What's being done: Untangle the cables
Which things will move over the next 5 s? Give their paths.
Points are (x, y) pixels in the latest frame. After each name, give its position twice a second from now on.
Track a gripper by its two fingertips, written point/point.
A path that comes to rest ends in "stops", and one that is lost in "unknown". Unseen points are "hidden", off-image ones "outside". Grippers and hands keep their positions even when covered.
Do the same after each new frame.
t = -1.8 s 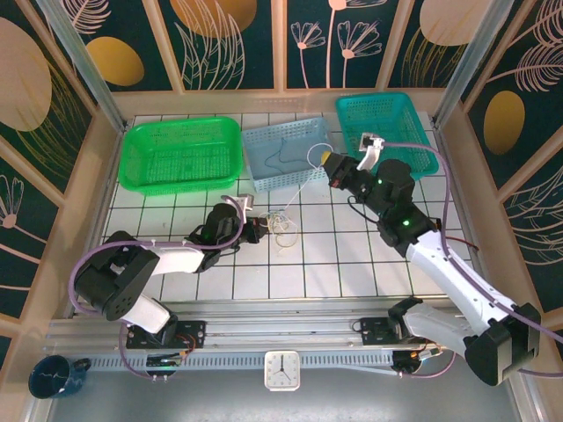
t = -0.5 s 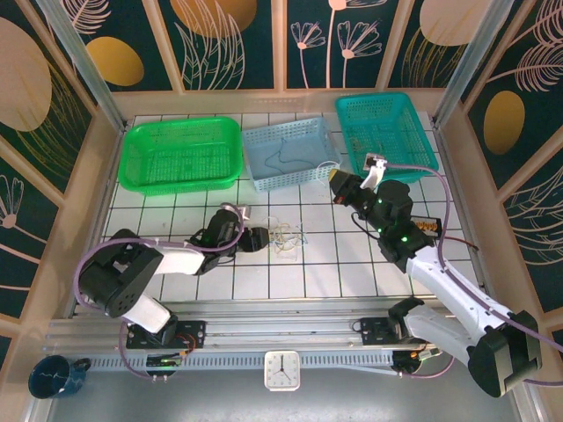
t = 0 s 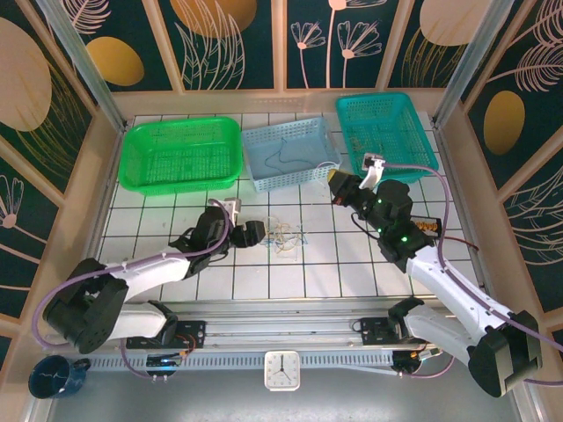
white cable: (311, 193) (295, 204) (293, 209) (294, 205) (296, 200) (299, 180) (300, 169) (285, 153) (250, 130) (225, 114) (201, 116)
robot's left gripper: (243, 227)/(262, 226) (264, 191)/(277, 192) (288, 191)/(295, 193) (292, 191)/(295, 192) (296, 177)/(296, 177) (299, 152)/(299, 152) (301, 142)/(301, 142) (291, 105)/(291, 105) (252, 74)/(252, 74) (206, 66)/(206, 66) (190, 86)/(190, 86)
robot's right gripper: (331, 172)/(331, 172) (312, 184)/(312, 184) (301, 191)/(301, 191) (300, 192)/(300, 192) (295, 193)/(307, 191) (293, 198)/(308, 193) (290, 204)/(296, 203) (294, 224)/(302, 224) (293, 215)/(307, 214) (300, 208)/(316, 207) (307, 209)/(324, 208)

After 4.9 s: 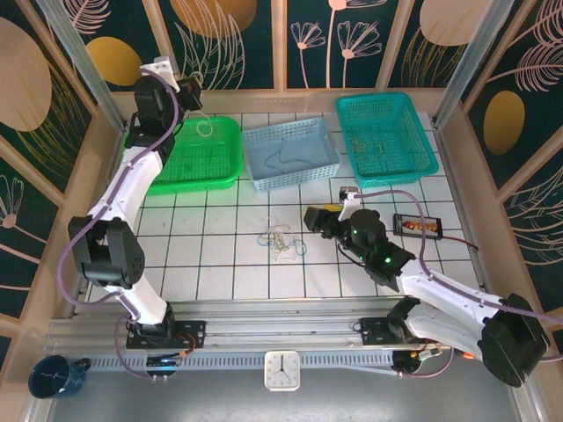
white cable: (201, 111) (201, 137) (201, 164) (201, 174) stops
blue cable: (281, 242) (281, 242) (281, 242) (281, 242) (281, 242) (281, 242) (281, 242) (281, 241) (281, 241) (288, 236) (296, 230)
yellow cable: (281, 240) (281, 240) (281, 240) (281, 240) (281, 240) (281, 240) (280, 240) (280, 239) (279, 238) (286, 234) (295, 231)
yellow cable: (281, 234) (281, 234) (281, 234) (281, 234) (281, 234) (281, 234) (280, 234) (280, 233) (279, 233) (286, 230) (295, 229)
white cable: (282, 244) (282, 244) (282, 244) (282, 244) (282, 244) (282, 244) (282, 244) (282, 244) (281, 244) (285, 238) (291, 233)
robot's left gripper: (192, 79)/(192, 79) (170, 125)/(178, 121) (152, 113)/(178, 100) (196, 148)/(216, 137) (209, 184)/(226, 172) (211, 184)/(226, 172) (212, 184)/(226, 172) (212, 185)/(226, 173) (212, 185)/(226, 173) (222, 186)/(237, 177) (244, 197)/(264, 196)
robot's right gripper: (307, 208)/(324, 207) (308, 210)/(325, 210) (307, 216)/(324, 215) (300, 236)/(309, 235) (294, 245)/(297, 244) (293, 251)/(296, 250) (292, 249)/(300, 247) (294, 248)/(302, 246) (298, 246)/(299, 246) (300, 226)/(300, 226) (306, 220)/(306, 220)

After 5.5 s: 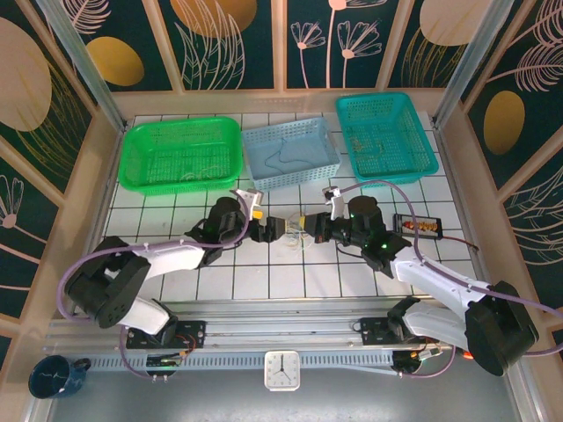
blue cable: (295, 229) (295, 229) (296, 219) (297, 209) (297, 200) (297, 215) (288, 219) (283, 202) (291, 190) (296, 182) (289, 190)
yellow cable: (295, 232) (296, 234) (296, 229) (296, 227) (296, 224) (295, 223) (288, 224) (285, 219) stops
yellow cable: (296, 231) (298, 234) (299, 229) (301, 225) stops
white cable: (294, 237) (296, 245) (293, 241) (290, 236) (288, 231) (285, 229) (276, 244) stops
robot's left gripper: (263, 214)/(285, 221) (284, 218)/(304, 227) (279, 227)/(297, 234) (280, 230)/(294, 236) (275, 229)/(293, 236) (269, 223)/(289, 235) (283, 208)/(300, 218) (285, 219)/(291, 222) (284, 229)/(284, 229) (278, 225)/(288, 230) (272, 218)/(287, 229)
robot's right gripper: (301, 220)/(301, 219) (300, 217)/(300, 217) (299, 188)/(299, 188) (302, 160)/(302, 160) (302, 171)/(302, 171) (302, 192)/(302, 192) (292, 200)/(292, 200) (290, 180)/(290, 180) (315, 140)/(315, 139) (313, 141)/(313, 141) (301, 159)/(301, 159)

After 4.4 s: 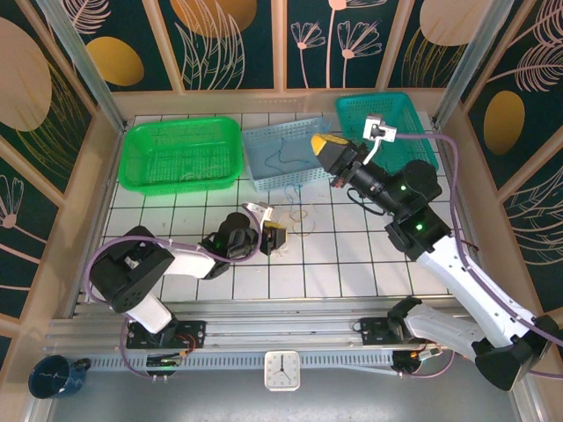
blue cable: (297, 180) (291, 188) (284, 196) (283, 195) (285, 191) (288, 180) (284, 181) (279, 185) (281, 192) (276, 186) (289, 165)
robot's left gripper: (280, 227)/(286, 230) (272, 219)/(288, 229) (276, 212)/(291, 222) (278, 213)/(278, 213) (275, 223)/(275, 223) (262, 223)/(275, 230) (272, 213)/(287, 225) (276, 215)/(290, 228) (274, 214)/(290, 227) (278, 218)/(287, 224) (274, 222)/(274, 222)
robot's right gripper: (315, 138)/(315, 138) (301, 157)/(301, 157) (291, 169)/(291, 169) (290, 166)/(290, 166) (298, 144)/(298, 144) (297, 141)/(297, 141) (291, 147)/(291, 147) (289, 148)/(289, 148) (286, 149)/(286, 149) (283, 152)/(283, 152) (310, 118)/(310, 117)

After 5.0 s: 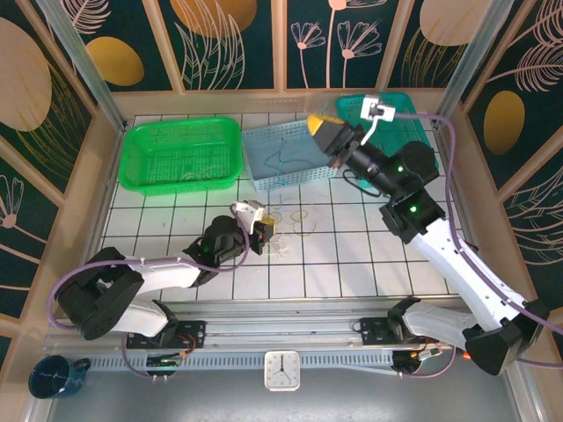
blue cable: (289, 165) (290, 143) (291, 128) (289, 142) (288, 149) stops
yellow cable: (274, 215) (270, 216) (266, 216) (268, 212) (277, 209) (285, 208) (286, 208) (286, 208) (286, 208) (288, 207) (297, 204)
robot's left gripper: (274, 222)/(274, 222) (266, 228)/(266, 228) (264, 221)/(264, 221) (265, 216)/(266, 216) (273, 211)/(274, 211) (285, 212)/(285, 212) (287, 212)/(288, 212) (289, 214)/(289, 214) (289, 215)/(290, 216) (289, 215)/(290, 215) (306, 213)/(306, 213)
robot's right gripper: (310, 119)/(310, 119) (325, 71)/(325, 71) (298, 92)/(298, 92) (287, 119)/(298, 123) (293, 158)/(303, 156) (285, 197)/(294, 191) (280, 202)/(288, 198) (281, 198)/(281, 198) (312, 170)/(312, 170) (307, 176)/(314, 173) (302, 199)/(315, 191)

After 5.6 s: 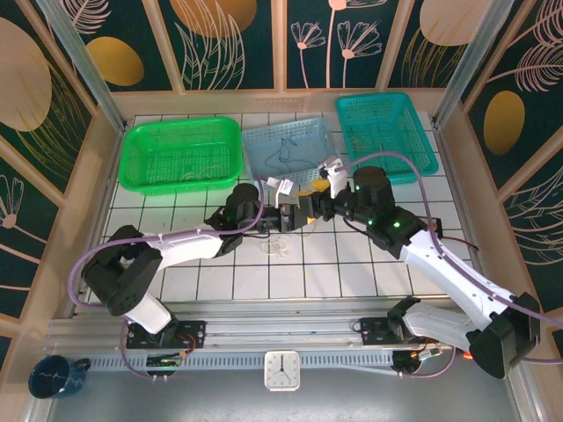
yellow cable: (308, 200) (308, 200) (308, 196) (307, 196) (310, 190) (332, 176) (367, 155) (374, 157) (375, 162) stops
robot's left gripper: (314, 216)/(314, 216) (315, 217)/(315, 217) (317, 215)/(317, 215) (318, 216)/(318, 216) (318, 215)/(318, 215) (310, 214)/(319, 217) (288, 212)/(302, 215) (278, 211)/(294, 214) (263, 211)/(283, 211) (257, 212)/(279, 211) (259, 215)/(280, 215)
robot's right gripper: (298, 196)/(311, 185) (303, 194)/(317, 184) (309, 197)/(322, 186) (303, 202)/(312, 194) (310, 192)/(310, 192) (336, 168)/(336, 168) (383, 152)/(383, 153) (384, 138)/(395, 146) (337, 170)/(351, 174) (311, 223)/(325, 225) (311, 223)/(318, 224)

